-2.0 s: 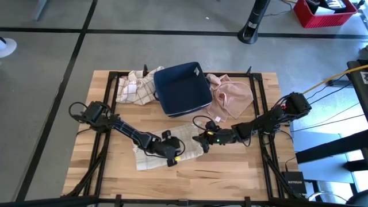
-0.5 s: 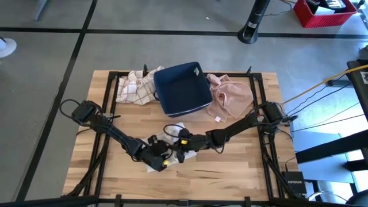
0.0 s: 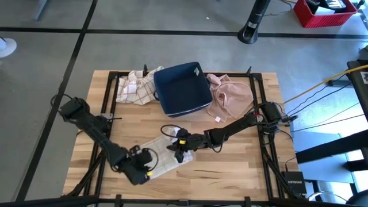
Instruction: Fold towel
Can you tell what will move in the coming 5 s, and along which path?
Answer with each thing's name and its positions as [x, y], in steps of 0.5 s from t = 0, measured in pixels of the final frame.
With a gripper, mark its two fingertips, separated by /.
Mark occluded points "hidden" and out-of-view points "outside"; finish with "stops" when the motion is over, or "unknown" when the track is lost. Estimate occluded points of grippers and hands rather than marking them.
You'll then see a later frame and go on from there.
white checked towel: [164, 154] [160, 152] [161, 151] [160, 152] [160, 152] [160, 152] [159, 151] [159, 151] [159, 151] [158, 150] [147, 145]
robot's left gripper: [148, 163]/[150, 168] [146, 161]/[149, 166] [146, 165]/[148, 170] [143, 164]/[145, 169] [143, 164]/[145, 169] [134, 173]/[135, 178] [149, 146]/[151, 150] [140, 157]/[142, 161] [161, 148]/[163, 152] [155, 139]/[158, 143] [131, 123]/[135, 126]
robot's right gripper: [167, 146]/[167, 146] [157, 152]/[157, 151] [153, 154]/[153, 154] [151, 157]/[151, 157] [150, 156]/[151, 154] [152, 166]/[153, 160] [159, 166]/[159, 158] [162, 166]/[161, 159] [176, 159]/[175, 152] [184, 146]/[184, 139] [195, 136]/[195, 129]

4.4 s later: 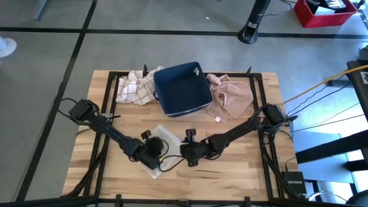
white checked towel: [160, 151] [149, 146] [138, 141] [129, 137] stops
pink towel: [228, 97] [228, 97] [228, 97] [228, 97] [228, 99] [228, 110] [224, 124] [215, 130] [211, 135] [209, 136] [205, 147]
robot's left gripper: [160, 142]/[162, 147] [128, 124]/[132, 126] [158, 121]/[160, 125] [166, 122]/[168, 126] [167, 121]/[168, 125] [169, 121]/[170, 125] [172, 120]/[173, 124] [172, 123]/[173, 127] [169, 125]/[171, 129] [168, 131]/[170, 135] [169, 136]/[170, 140]
robot's right gripper: [182, 149]/[182, 142] [193, 138]/[193, 131] [208, 122]/[210, 115] [212, 118]/[215, 112] [210, 119]/[212, 114] [210, 138]/[211, 138] [201, 153]/[201, 153] [182, 144]/[182, 144] [182, 150]/[181, 142] [207, 134]/[208, 127] [210, 153]/[210, 147]

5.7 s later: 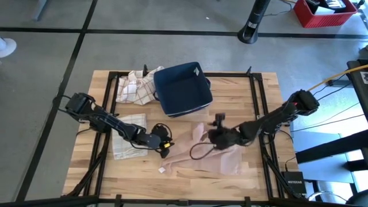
robot's left gripper: [173, 140]/[174, 144] [173, 140]/[174, 144] [173, 140]/[174, 144] [179, 148]/[180, 152] [186, 146]/[186, 149] [175, 133]/[175, 133] [177, 134]/[180, 139] [160, 158]/[163, 163] [155, 175]/[160, 178] [163, 176]/[168, 178] [161, 174]/[165, 176]
robot's right gripper: [207, 130]/[207, 123] [206, 129]/[205, 122] [193, 134]/[192, 128] [193, 137]/[193, 130] [197, 137]/[196, 131] [205, 142]/[204, 136] stops

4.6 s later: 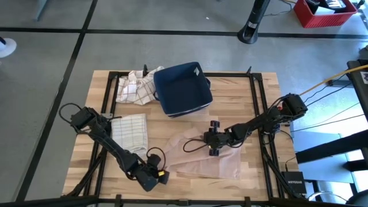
pink towel: [202, 154] [202, 154] [202, 154] [202, 154] [202, 154] [200, 146] [198, 132] [196, 119] [196, 113] [196, 109] [196, 107]
robot's left gripper: [163, 175]/[168, 177] [161, 174]/[165, 175] [159, 170]/[159, 170] [159, 169]/[159, 170] [160, 169]/[160, 169] [155, 164]/[155, 164] [151, 141]/[151, 141] [148, 113]/[148, 113] [148, 87]/[148, 87] [145, 81]/[145, 81] [149, 65]/[149, 65]
robot's right gripper: [204, 141]/[204, 135] [204, 141]/[204, 135] [205, 137]/[206, 131] [206, 132]/[207, 125] [201, 130]/[202, 125] [206, 125]/[206, 124] [220, 107]/[220, 107] [243, 78]/[243, 78] [246, 76]/[246, 76] [248, 70]/[248, 70] [250, 62]/[250, 62]

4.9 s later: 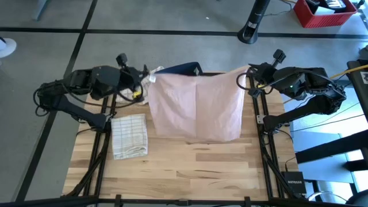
pink towel: [196, 106] [194, 110] [193, 113] [196, 133] [199, 152] [196, 152] [202, 114] [200, 115] [197, 139] [198, 148] [199, 146]
robot's left gripper: [149, 71]/[149, 71] [153, 67]/[153, 67] [149, 105]/[149, 105] [152, 126]/[152, 126] [156, 167]/[156, 167] [153, 128]/[153, 128] [157, 88]/[157, 88] [158, 113]/[158, 113] [158, 155]/[158, 155] [157, 173]/[157, 173] [163, 170]/[163, 170]
robot's right gripper: [249, 65]/[249, 65] [249, 59]/[249, 58] [244, 96]/[244, 96] [247, 133]/[247, 133] [253, 166]/[253, 166] [246, 132]/[246, 132] [256, 78]/[256, 78] [242, 102]/[242, 102] [243, 146]/[243, 146] [239, 168]/[239, 168] [238, 155]/[238, 155]

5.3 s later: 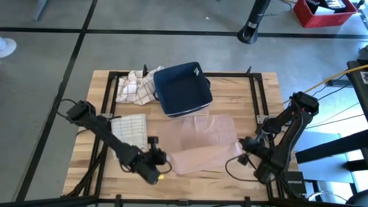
pink towel: [199, 144] [199, 137] [200, 135] [200, 133] [200, 133] [200, 133] [199, 133] [199, 135] [198, 136] stops
robot's left gripper: [166, 153]/[166, 153] [161, 133]/[161, 133] [156, 127]/[156, 127] [158, 125]/[159, 127] [162, 146]/[164, 152] [166, 156]/[168, 160] [171, 156]/[173, 160] [171, 158]/[171, 159] [167, 162]/[167, 162] [163, 165]/[164, 169] [168, 147]/[170, 151]
robot's right gripper: [238, 139]/[238, 138] [238, 122]/[238, 122] [236, 114]/[236, 114] [233, 110]/[234, 109] [230, 127]/[234, 120] [227, 141]/[230, 134] [225, 141]/[229, 135] [226, 141]/[229, 134] [229, 142]/[233, 135] [229, 142]/[233, 136] [223, 143]/[227, 136]

